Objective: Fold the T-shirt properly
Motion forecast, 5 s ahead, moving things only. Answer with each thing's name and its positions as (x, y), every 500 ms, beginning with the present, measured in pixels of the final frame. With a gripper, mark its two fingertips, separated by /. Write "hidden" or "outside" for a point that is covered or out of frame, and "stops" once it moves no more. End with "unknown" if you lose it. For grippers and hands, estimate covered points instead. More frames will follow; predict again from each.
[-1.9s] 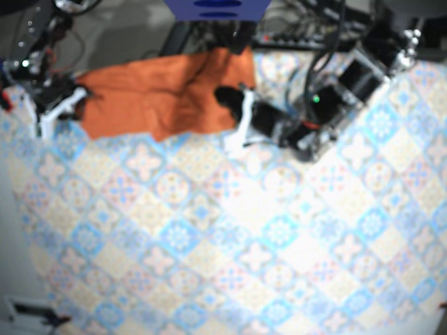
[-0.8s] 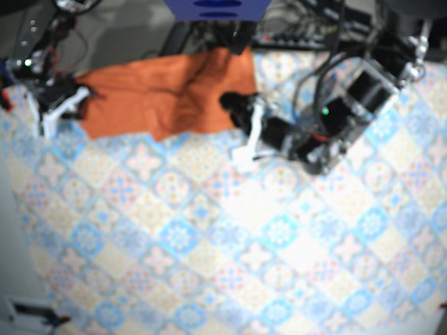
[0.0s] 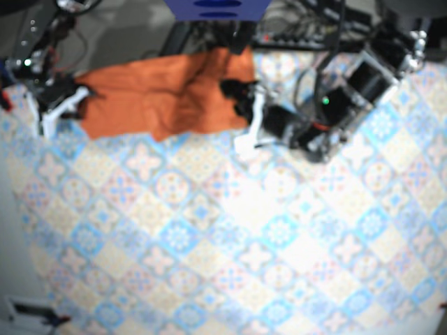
robot's left gripper: (233, 99)/(224, 82) (238, 102)/(229, 85) (246, 99)/(237, 83) (245, 102)/(235, 86) (238, 97)/(228, 83) (231, 93)/(226, 88) (206, 84)/(205, 82) (179, 79)/(178, 78) (178, 76)/(177, 73) (171, 74)/(170, 57) (160, 80)/(162, 61)
robot's right gripper: (89, 110)/(79, 109) (89, 110)/(78, 109) (89, 109)/(79, 109) (90, 109)/(80, 109) (90, 108)/(80, 108) (91, 108)/(80, 108) (91, 108)/(80, 108) (93, 108)/(82, 108) (97, 108)/(86, 108) (97, 109)/(86, 108) (100, 108)/(90, 107)

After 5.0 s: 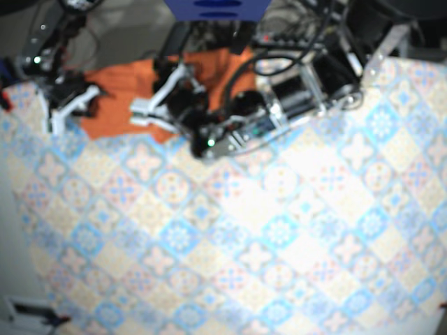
robot's left gripper: (160, 80)/(162, 61) (172, 112)/(169, 94) (200, 91)/(199, 90) (177, 75)/(177, 74) (178, 90)/(178, 90) (209, 91)/(208, 91) (192, 85)/(192, 85) (173, 76)/(173, 76) (170, 81)/(170, 80) (199, 111)/(195, 99) (209, 113)/(204, 98)
robot's right gripper: (100, 108)/(90, 107) (99, 111)/(89, 111) (102, 107)/(92, 105) (102, 107)/(92, 106) (103, 107)/(92, 106) (103, 106)/(93, 105) (103, 106)/(93, 105) (103, 106)/(93, 105) (102, 106)/(92, 105) (91, 109)/(77, 99) (92, 101)/(90, 89)

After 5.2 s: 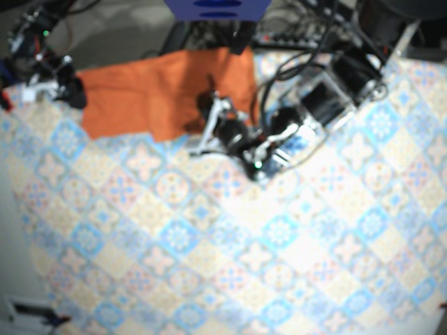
robot's right gripper: (91, 101)/(88, 88) (80, 102)/(74, 91) (105, 107)/(97, 98) (107, 98)/(99, 89) (108, 95)/(100, 88) (101, 97)/(93, 88) (102, 93)/(94, 86) (104, 100)/(96, 93) (105, 98)/(97, 91) (115, 94)/(112, 92) (120, 103)/(119, 103)

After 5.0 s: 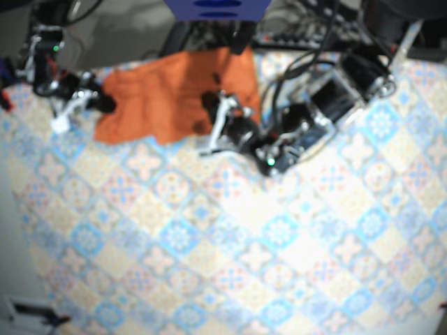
orange T-shirt: (179, 97) (179, 100) (182, 99) (191, 97) (198, 94) (206, 93) (209, 96) (226, 110) stops
robot's left gripper: (212, 109)/(207, 95) (221, 109)/(215, 96) (221, 101)/(215, 87) (222, 89)/(216, 76) (223, 90)/(218, 77) (224, 91)/(219, 77) (226, 101)/(220, 87) (252, 129)/(244, 116) (241, 128)/(233, 115) (241, 139)/(233, 125) (259, 114)/(251, 104)
robot's right gripper: (120, 103)/(119, 103) (115, 108)/(114, 108) (120, 104)/(119, 104) (145, 99)/(143, 99) (182, 86)/(181, 87) (203, 83)/(202, 85) (203, 86)/(202, 88) (206, 94)/(205, 95) (207, 97)/(206, 99) (207, 97)/(206, 99) (208, 103)/(207, 104)

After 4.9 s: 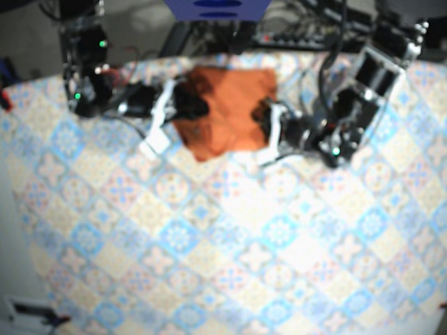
orange T-shirt: (226, 111) (227, 113) (228, 115) (228, 115) (229, 118) (230, 117) (231, 116) (231, 115) (232, 113) (234, 112) (238, 114)
robot's left gripper: (262, 121)/(254, 108) (260, 110)/(253, 100) (260, 110)/(253, 100) (260, 110)/(253, 100) (260, 110)/(253, 100) (262, 111)/(255, 101) (262, 111)/(255, 101) (262, 111)/(255, 101) (262, 111)/(255, 101) (263, 112)/(256, 102) (278, 135)/(270, 124)
robot's right gripper: (207, 100)/(206, 102) (211, 108)/(210, 109) (214, 115)/(213, 116) (214, 117)/(212, 118) (220, 127)/(218, 129) (224, 122)/(222, 123) (232, 116)/(230, 118) (241, 103)/(240, 105) (243, 105)/(242, 108) (247, 105)/(247, 107) (253, 102)/(249, 111)

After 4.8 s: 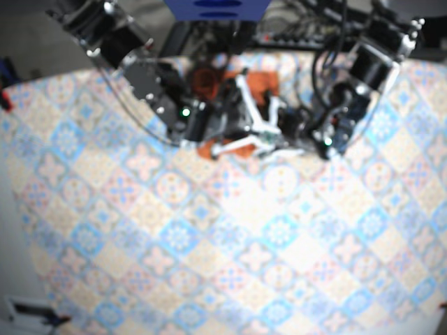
robot's left gripper: (266, 120)/(259, 109) (285, 153)/(276, 143) (286, 153)/(277, 142) (287, 153)/(278, 142) (314, 150)/(306, 140) (339, 103)/(332, 91) (340, 80)/(338, 66) (315, 78)/(315, 64) (292, 70)/(293, 56) (287, 71)/(287, 64) (287, 72)/(288, 65)
robot's right gripper: (251, 103)/(249, 110) (254, 101)/(251, 110) (267, 109)/(264, 119) (227, 159)/(221, 166) (195, 111)/(182, 120) (184, 112)/(171, 121) (174, 134)/(161, 143) (180, 139)/(167, 148) (180, 145)/(168, 155) (199, 151)/(187, 162) (205, 143)/(194, 154)

